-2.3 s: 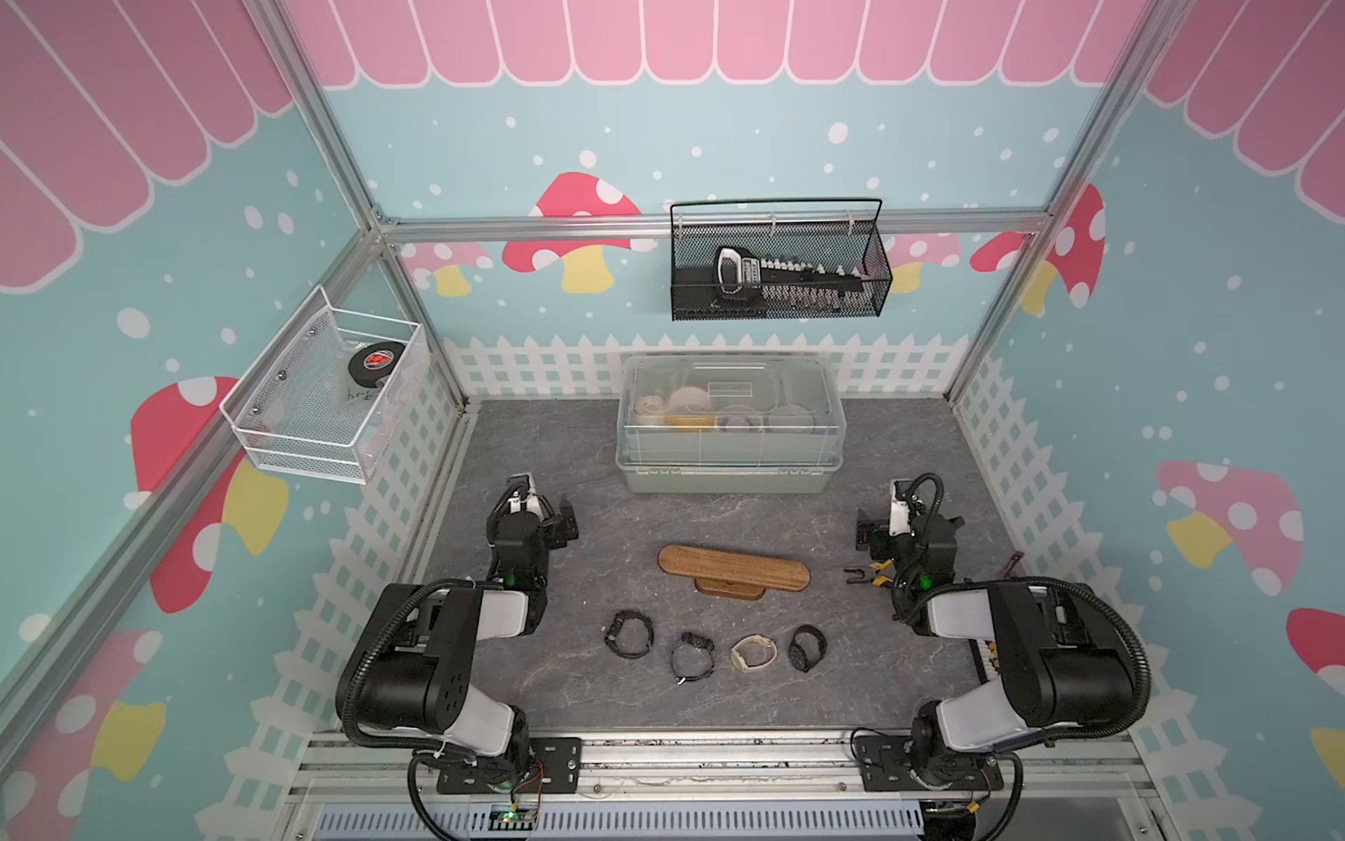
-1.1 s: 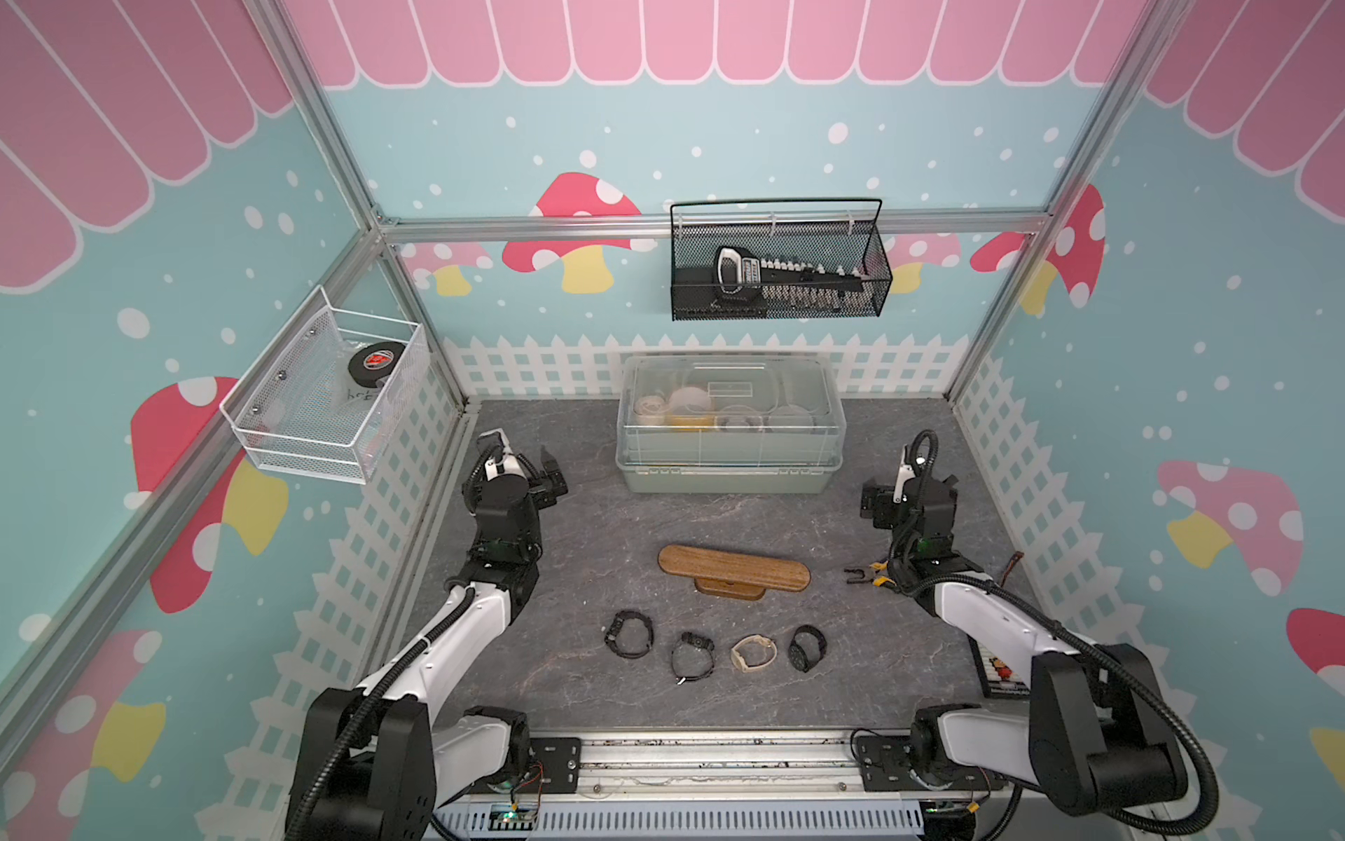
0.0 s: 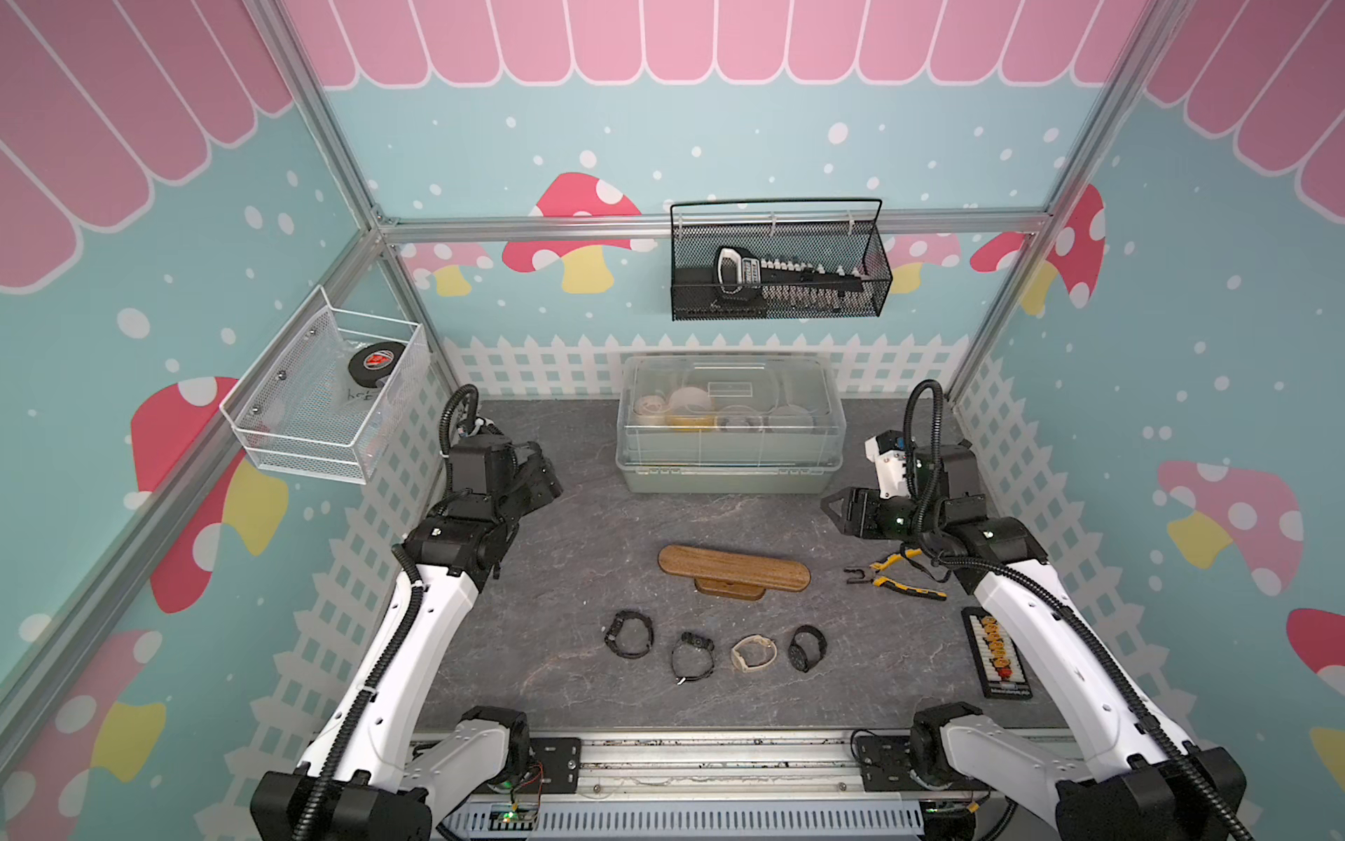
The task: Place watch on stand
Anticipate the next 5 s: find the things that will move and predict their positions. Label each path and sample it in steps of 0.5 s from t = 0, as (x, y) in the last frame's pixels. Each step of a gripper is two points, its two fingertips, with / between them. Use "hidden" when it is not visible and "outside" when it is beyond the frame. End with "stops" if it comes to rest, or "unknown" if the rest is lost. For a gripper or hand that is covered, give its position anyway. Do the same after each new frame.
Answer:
chunky black watch: (628, 633) (628, 633) (628, 633) (628, 631) (627, 629) (626, 627) (618, 624) (616, 624) (616, 578) (652, 519) (684, 487)
robot's left gripper: (509, 483)/(549, 463) (545, 511)/(583, 492) (506, 519)/(546, 493) (476, 550)/(509, 515) (482, 558)/(513, 524) (485, 557)/(515, 523) (486, 557)/(516, 523) (492, 554)/(521, 521) (511, 529)/(540, 503) (576, 502)/(607, 489) (652, 490)/(677, 488)
robot's right gripper: (823, 502)/(853, 504) (772, 567)/(804, 560) (686, 609)/(712, 594) (616, 620)/(635, 608) (603, 637)/(625, 624) (594, 630)/(615, 619) (595, 632)/(610, 624) (602, 630)/(607, 626) (596, 585)/(601, 582) (655, 511)/(659, 509) (690, 476)/(693, 476)

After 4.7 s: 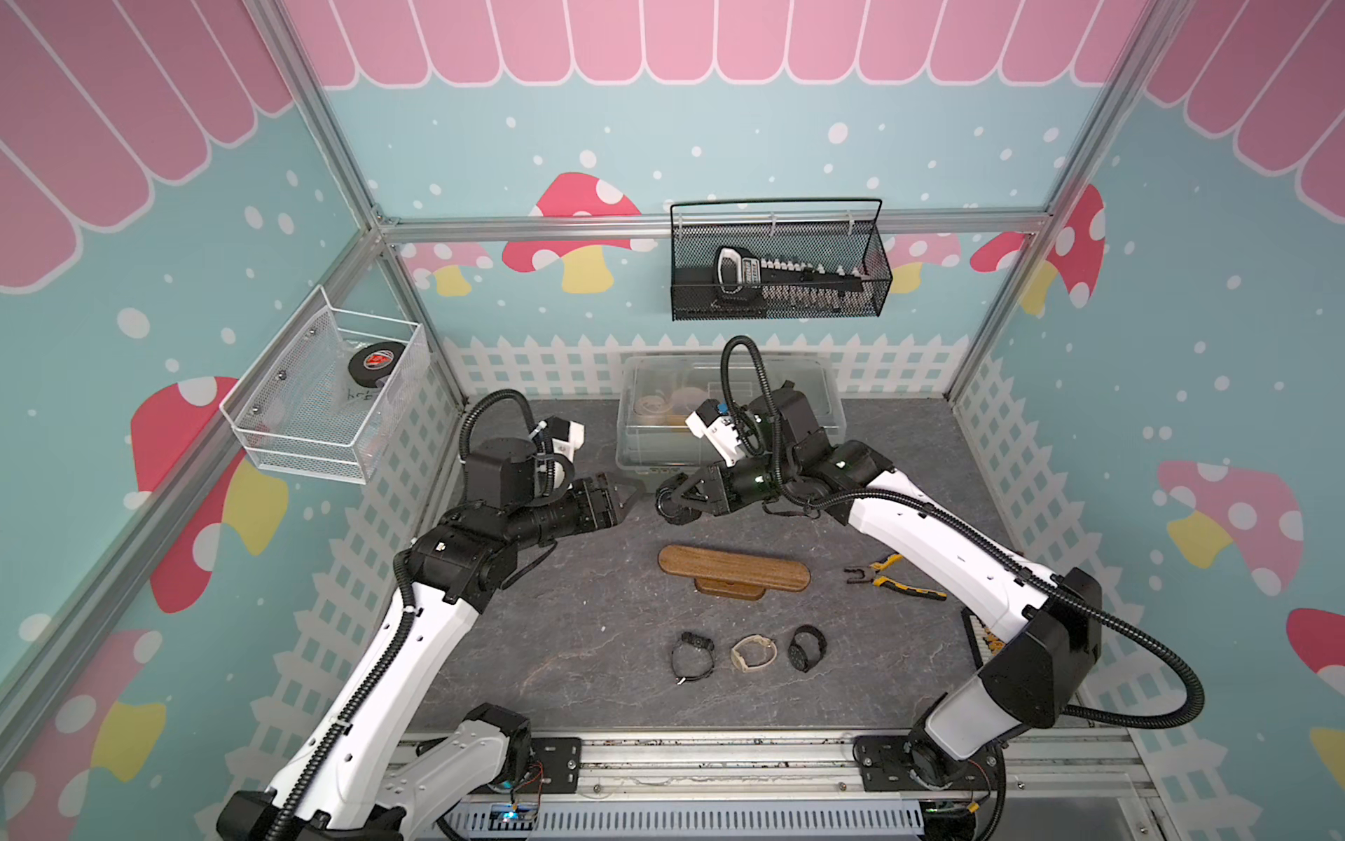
chunky black watch: (677, 500) (689, 477) (691, 472) (694, 469) (697, 466) (698, 465) (678, 468) (657, 485) (650, 507) (652, 525) (654, 531)
robot's left gripper: (612, 495)/(642, 487) (663, 482)/(681, 481) (677, 475)/(689, 475) (673, 472)/(692, 472) (686, 465)/(695, 464) (691, 464)/(694, 464) (675, 463)/(679, 462) (643, 489)/(647, 486) (640, 508)/(644, 505) (643, 522)/(647, 520) (646, 527)/(650, 524)
robot's right gripper: (673, 497)/(677, 496) (692, 474)/(695, 474) (693, 467)/(695, 467) (709, 455)/(710, 455) (707, 458)/(708, 458) (707, 456)/(708, 456) (714, 473)/(721, 473) (751, 524)/(768, 524) (791, 548)/(811, 552) (817, 562)/(835, 569) (815, 566)/(830, 574)

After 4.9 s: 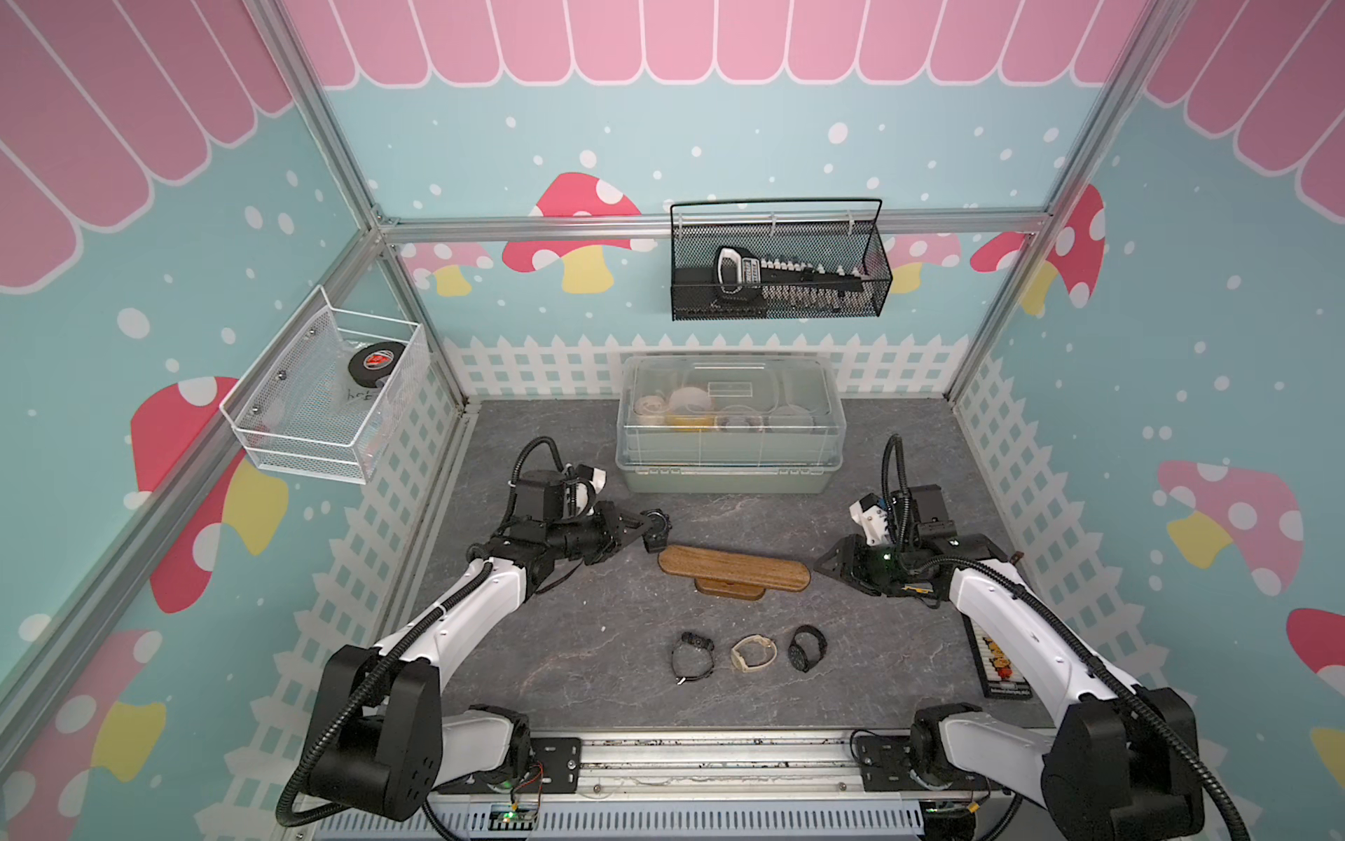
chunky black watch: (654, 530) (654, 534) (657, 546) (675, 562) (689, 567) (703, 570) (715, 570) stops
robot's left gripper: (646, 527)/(650, 524) (647, 531)/(650, 527) (649, 541)/(653, 538) (668, 561)/(672, 558) (678, 563)/(682, 560) (696, 565)/(700, 562) (706, 564)/(711, 561) (712, 564)/(717, 562) (711, 566)/(723, 560) (708, 566)/(730, 554) (695, 565)/(718, 554)

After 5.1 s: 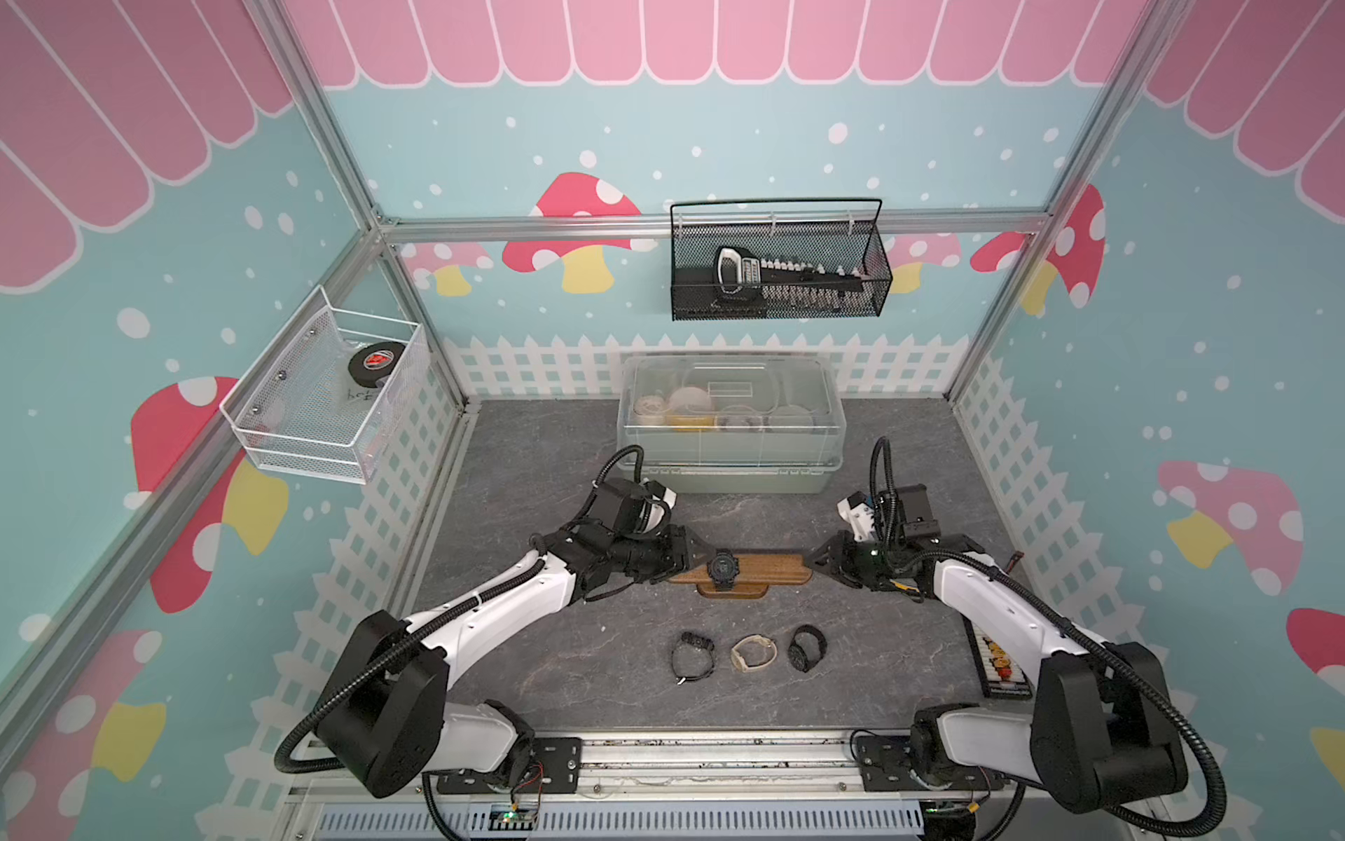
black watch with slim strap: (691, 656) (691, 656) (691, 656) (691, 656) (691, 655) (685, 652) (696, 643) (702, 639) (717, 616) (714, 583) (712, 565)
robot's left gripper: (693, 563)/(715, 554) (676, 581)/(701, 574) (676, 613)/(700, 608) (682, 644)/(708, 639) (679, 651)/(709, 641) (691, 647)/(718, 638) (706, 638)/(715, 635) (710, 631)/(718, 629) (723, 611)/(729, 610) (714, 576)/(721, 575) (709, 560)/(715, 559)
robot's right gripper: (805, 562)/(814, 567) (811, 569)/(819, 574) (806, 593)/(816, 595) (794, 600)/(804, 600) (790, 591)/(800, 590) (787, 589)/(798, 588) (785, 590)/(796, 588) (789, 593)/(800, 591) (796, 570)/(808, 567) (766, 557)/(780, 552) (741, 553)/(753, 545)

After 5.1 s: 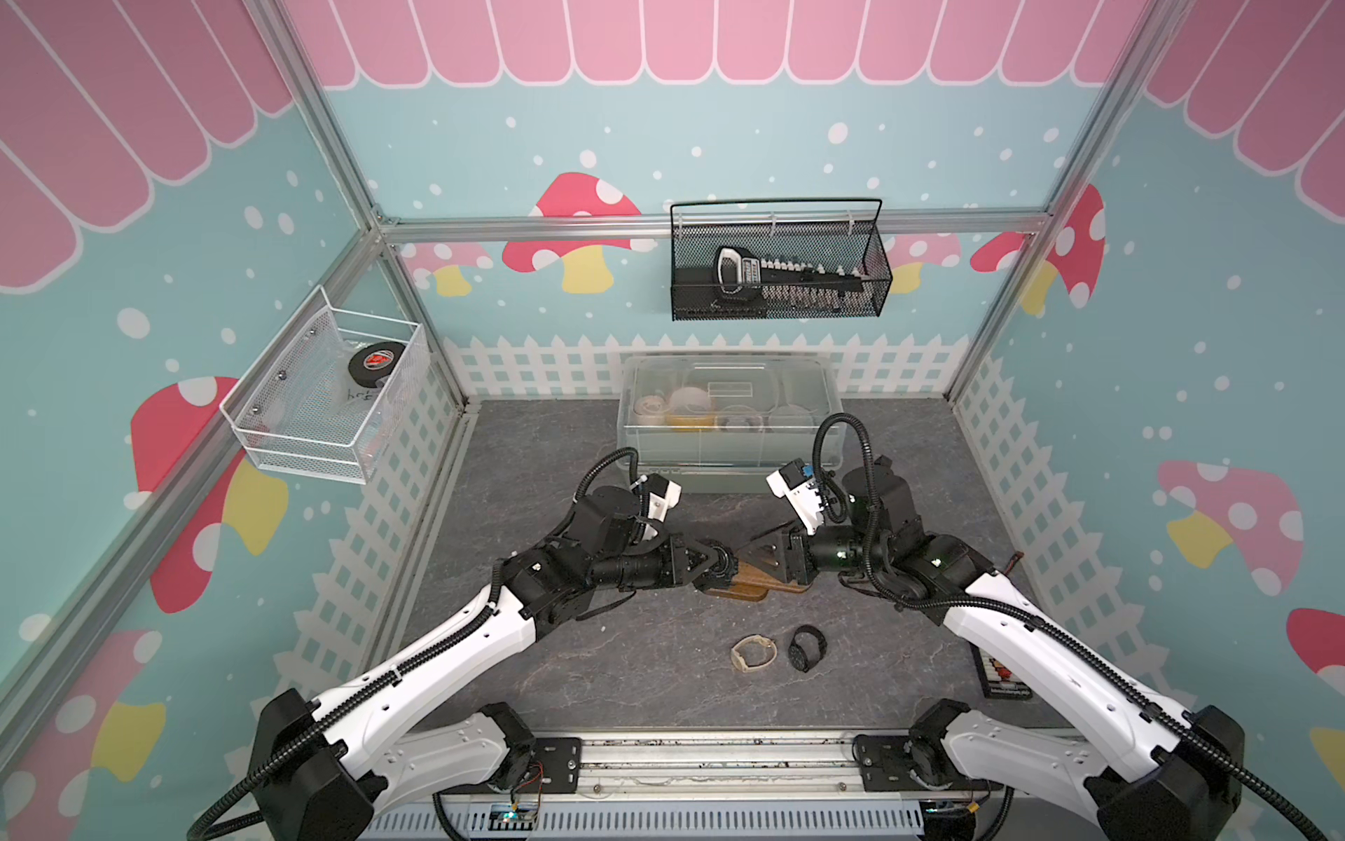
black watch with slim strap: (712, 563) (714, 559) (714, 551) (717, 547) (717, 544) (720, 536) (722, 528) (724, 524) (724, 524) (726, 529) (732, 537)
robot's left gripper: (709, 559)/(715, 558) (713, 555)/(718, 555) (719, 552)/(722, 551) (718, 543)/(730, 542) (710, 534)/(730, 533) (701, 528)/(720, 527) (716, 535)/(729, 534) (723, 531)/(727, 532) (721, 531)/(725, 531) (724, 541)/(728, 541) (728, 549)/(731, 550)
robot's right gripper: (738, 553)/(750, 544) (729, 554)/(738, 546) (724, 544)/(727, 541) (723, 541)/(724, 540) (724, 532)/(725, 531) (737, 513)/(738, 512) (736, 505)/(737, 505) (736, 510)/(737, 510) (737, 519)/(742, 518) (773, 496)/(781, 489) (760, 510)/(762, 501)

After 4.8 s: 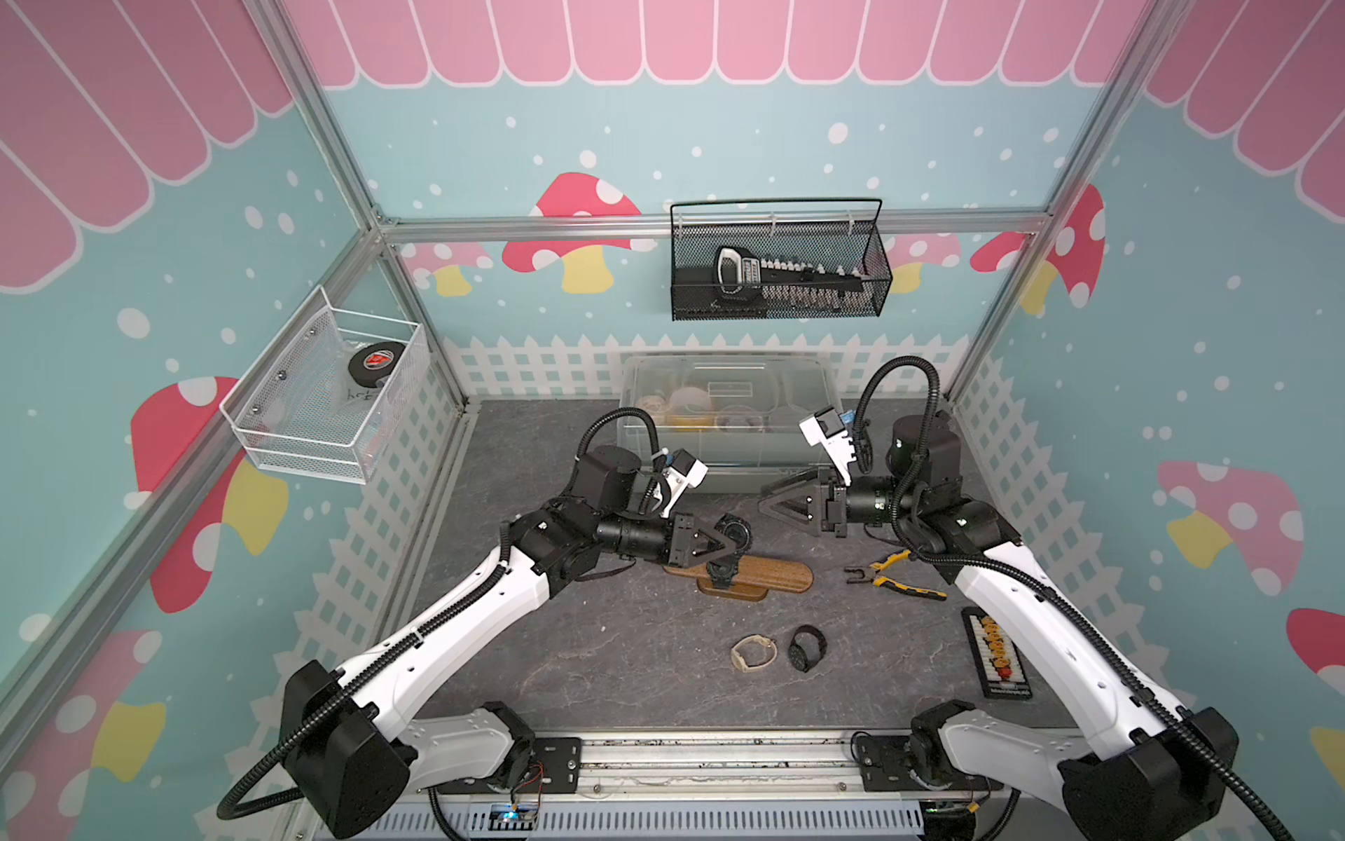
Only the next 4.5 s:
black watch with slim strap: (731, 536) (735, 538) (736, 544) (736, 550) (737, 553) (732, 547) (730, 537) (736, 525) (739, 518) (744, 508)
robot's right gripper: (760, 505)/(762, 495) (757, 509)/(760, 501) (731, 521)/(734, 512) (733, 530)/(735, 521) (740, 542)/(741, 533) (746, 548)/(749, 537) (763, 551)/(770, 540) (740, 513)/(745, 504) (727, 508)/(729, 502) (727, 504)/(727, 504)

